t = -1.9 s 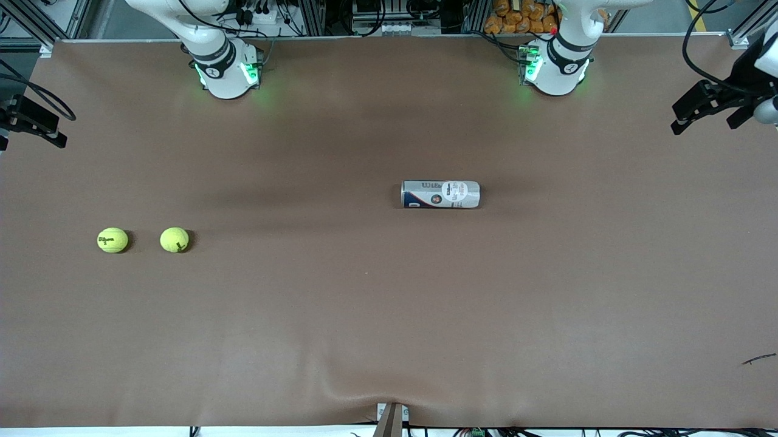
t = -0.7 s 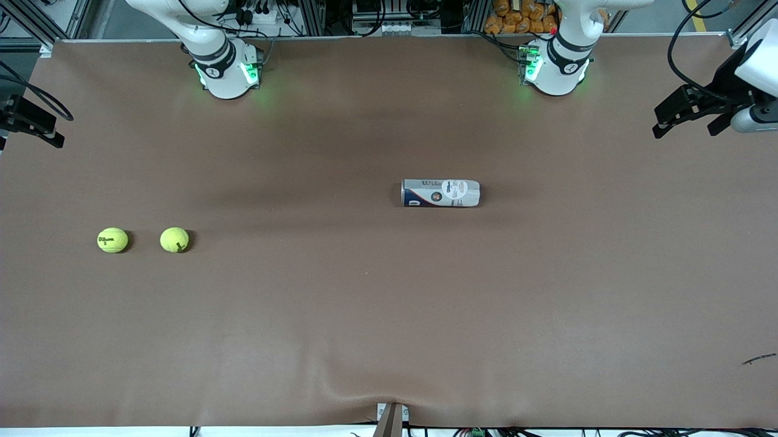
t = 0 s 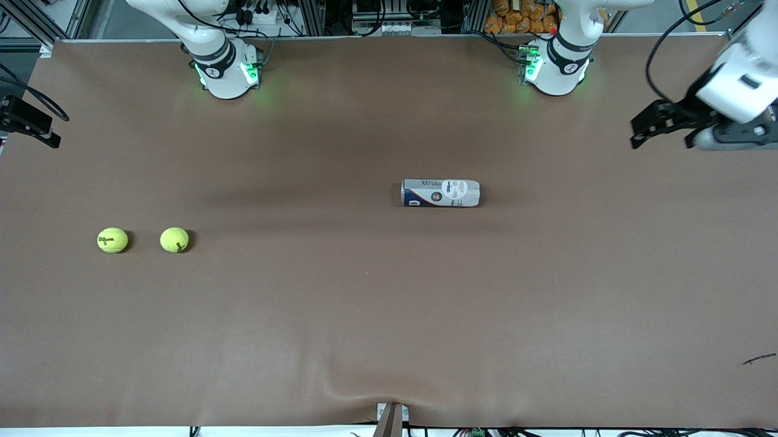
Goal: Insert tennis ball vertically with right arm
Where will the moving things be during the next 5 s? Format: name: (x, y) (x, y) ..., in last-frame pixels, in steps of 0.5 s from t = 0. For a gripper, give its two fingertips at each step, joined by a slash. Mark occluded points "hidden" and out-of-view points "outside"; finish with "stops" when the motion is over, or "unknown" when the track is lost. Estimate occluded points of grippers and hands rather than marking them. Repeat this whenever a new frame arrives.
robot's left gripper: (633, 146)/(683, 144) (570, 161)/(618, 165) (520, 158)/(565, 169) (507, 154)/(542, 175) (482, 147)/(506, 173) (462, 152)/(474, 178) (456, 162)/(463, 188) (457, 166)/(462, 192) (455, 171)/(459, 197) stops

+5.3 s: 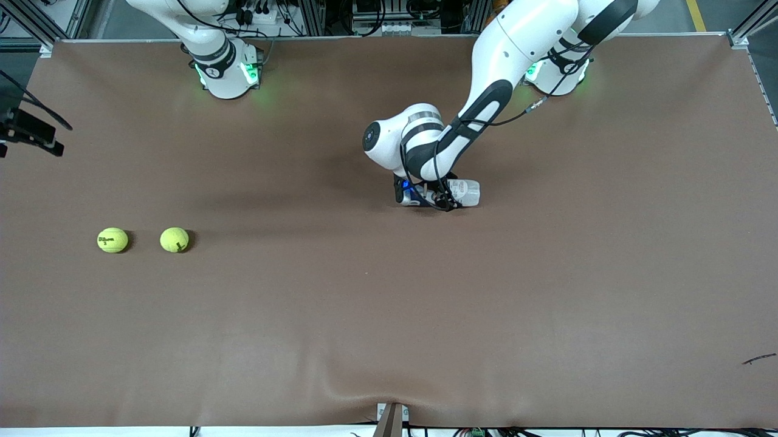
clear tennis ball can: (440, 193) (440, 197) (441, 204) (442, 207) (443, 203) (445, 200) (445, 197) (439, 198) (396, 199) (338, 204) (332, 217)
robot's left gripper: (455, 176)/(460, 202) (453, 181)/(458, 206) (443, 187)/(448, 211) (435, 189)/(440, 213) (439, 184)/(444, 209) (444, 182)/(449, 207) (448, 183)/(453, 205) (449, 186)/(452, 203) (399, 191)/(403, 207) (324, 201)/(333, 218) (317, 219)/(329, 236)
robot's right gripper: (7, 154)/(60, 152) (45, 204)/(91, 203) (95, 238)/(133, 238) (129, 238)/(162, 238) (129, 238)/(162, 239) (133, 239)/(166, 240) (138, 240)/(170, 240) (151, 243)/(181, 243) (161, 241)/(183, 242) (149, 241)/(171, 241) (111, 244)/(136, 244)

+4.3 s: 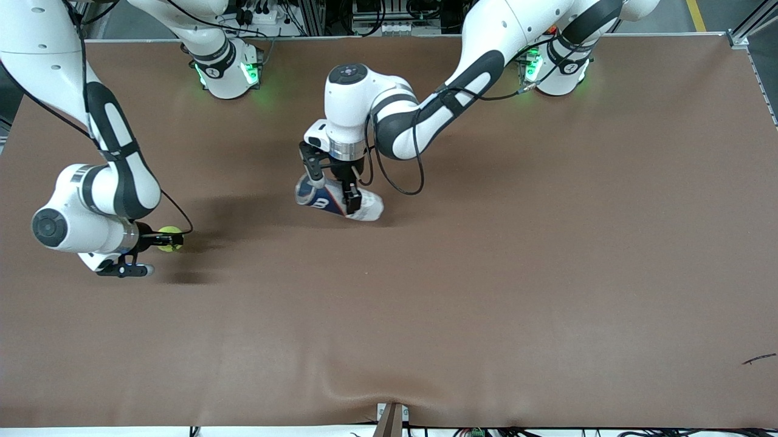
clear tennis ball can: (340, 199) (334, 212) (328, 225) stops
yellow tennis ball: (169, 239) (163, 237) (157, 234) (213, 220) (273, 205) (308, 212) (320, 219) (322, 223) stops
robot's left gripper: (341, 195)/(349, 212) (314, 213)/(326, 230) (322, 226)/(333, 243) (321, 226)/(333, 243) (320, 220)/(331, 238) (320, 221)/(331, 239) (322, 221)/(333, 239) stops
robot's right gripper: (158, 241)/(179, 241) (125, 242)/(149, 242) (120, 235)/(145, 241) (204, 217)/(229, 228) (260, 202)/(285, 215) (300, 206)/(322, 219) (293, 203)/(325, 223) (208, 221)/(241, 242) (98, 241)/(136, 250) (79, 254)/(112, 251) (80, 249)/(109, 238)

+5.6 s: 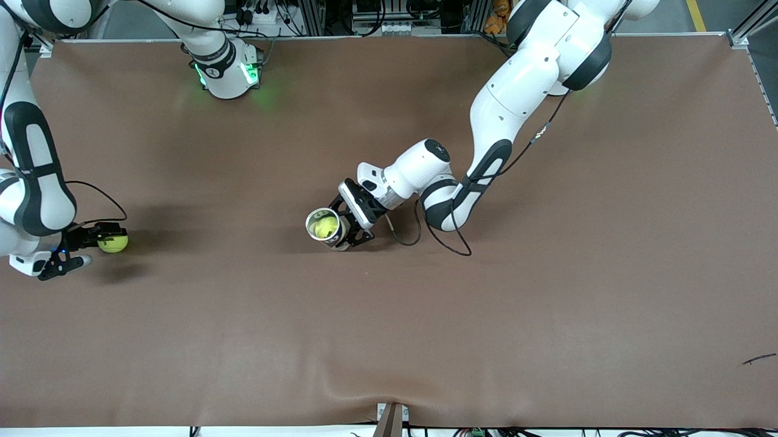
yellow tennis ball: (113, 240) (118, 239) (122, 245) (186, 239) (260, 215) (305, 206) (326, 210) (331, 216) stops
robot's left gripper: (326, 225)/(337, 244) (326, 225)/(337, 244) (326, 225)/(337, 244) (325, 223)/(336, 242) (327, 220)/(338, 240) (327, 218)/(339, 240) (328, 217)/(340, 240) (328, 216)/(340, 240) (338, 211)/(353, 239) (361, 212)/(376, 239) (404, 243)/(425, 268)
robot's right gripper: (97, 242)/(123, 232) (108, 240)/(125, 232) (108, 244)/(127, 239) (178, 234)/(199, 240) (255, 207)/(277, 220) (302, 190)/(325, 204) (314, 199)/(336, 213) (308, 198)/(338, 221) (221, 243)/(249, 267) (133, 247)/(169, 264) (22, 178)/(77, 180)

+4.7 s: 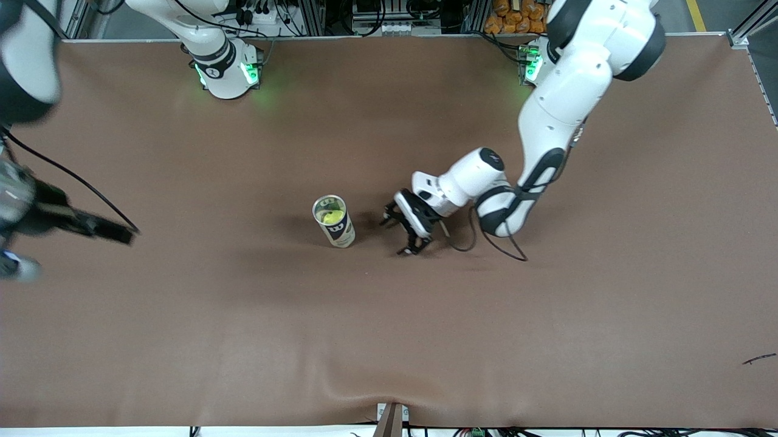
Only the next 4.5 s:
robot's left gripper: (380, 223)/(397, 249) (413, 258)/(437, 281) (450, 310)/(482, 325) (471, 334)/(507, 339) (499, 340)/(538, 338) (545, 305)/(590, 298) (601, 224)/(652, 212) (675, 173)/(731, 165) (698, 138)/(754, 132) (687, 114)/(741, 109)
robot's right gripper: (90, 229)/(133, 241) (14, 153)/(70, 156) (45, 141)/(98, 142) (20, 136)/(77, 134) outside/(55, 130) stops

